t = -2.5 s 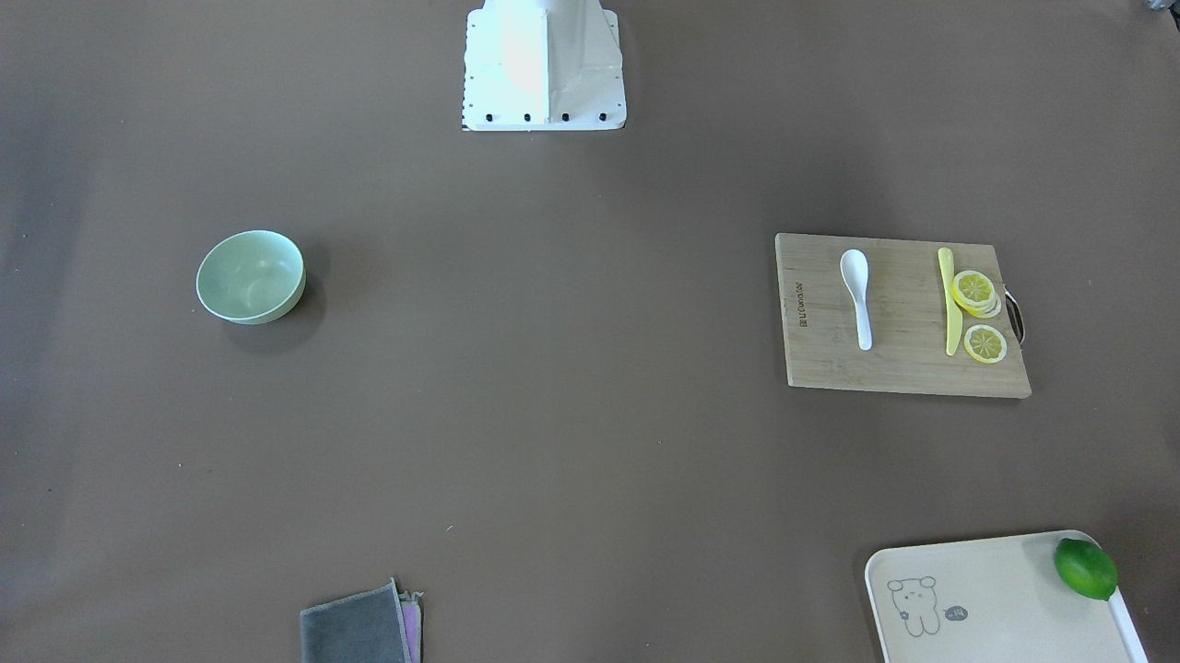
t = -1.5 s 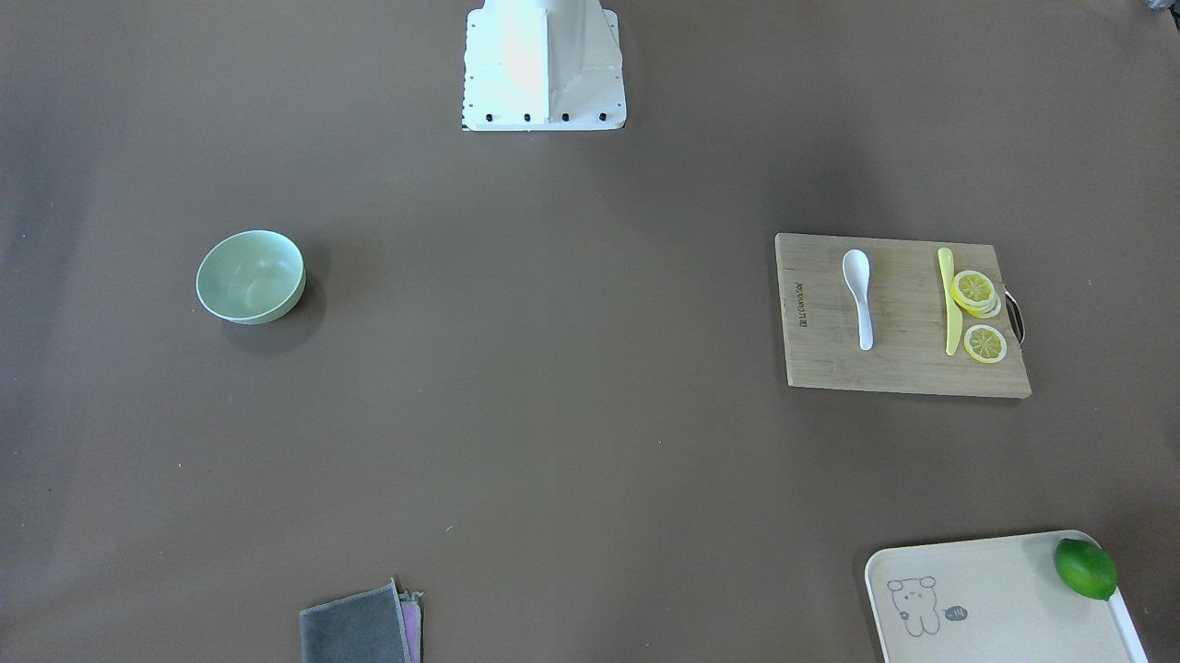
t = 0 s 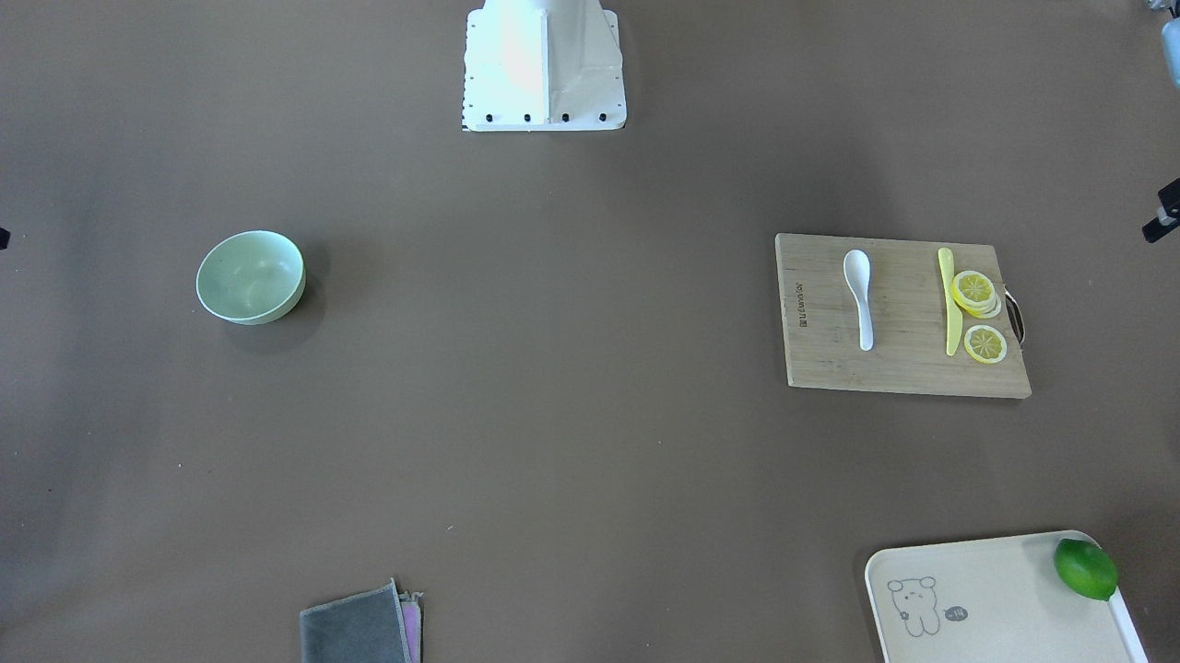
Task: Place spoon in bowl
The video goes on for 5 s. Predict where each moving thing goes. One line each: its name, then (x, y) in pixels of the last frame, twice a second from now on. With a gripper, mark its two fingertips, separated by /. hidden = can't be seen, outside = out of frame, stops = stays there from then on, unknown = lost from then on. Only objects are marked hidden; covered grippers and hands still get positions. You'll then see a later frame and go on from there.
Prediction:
pale green bowl: (251, 276) (251, 276) (252, 276) (267, 273) (353, 267) (467, 260) (511, 263) (539, 267) stops
white spoon: (859, 295) (859, 295) (859, 295) (859, 295) (859, 295) (859, 295) (859, 295) (835, 291) (773, 283) (691, 283) (587, 294)
robot's left gripper: outside/(1148, 240) (1118, 286)/(1050, 273) (1050, 302)/(983, 294) (1036, 321)/(970, 315) (982, 335)/(930, 332) (916, 330)/(869, 327) (888, 322)/(845, 319) (863, 319)/(847, 317) (833, 314)/(822, 313) (665, 286)/(654, 285) (559, 279)/(548, 278)
robot's right gripper: (10, 242)/outside (147, 265)/(87, 278) (206, 275)/(159, 289) (232, 282)/(207, 289) (300, 281)/(297, 281) (429, 266)/(426, 266) (489, 268)/(487, 268) (498, 269)/(495, 270) (489, 276)/(437, 280) (353, 308)/(291, 314) (289, 326)/(225, 333)

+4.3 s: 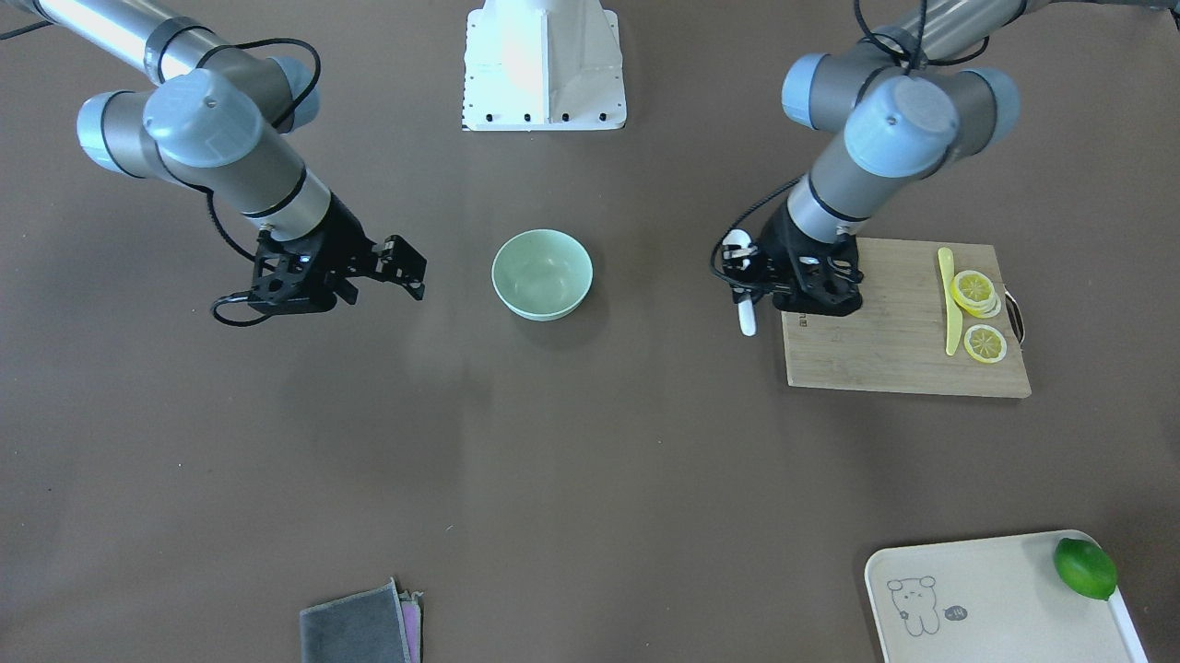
white spoon: (741, 278) (637, 289) (540, 298) stops
robot's left gripper: (753, 302)/(743, 301) (602, 279)/(591, 277) (549, 282)/(525, 280) (702, 313)/(635, 301) (955, 311)/(877, 296) (1160, 259)/(1080, 241) outside/(1154, 205) outside outside stops
robot's right gripper: (423, 293)/(363, 298) (304, 320)/(240, 327) (277, 331)/(213, 337) (179, 340)/(110, 347) outside outside outside stops

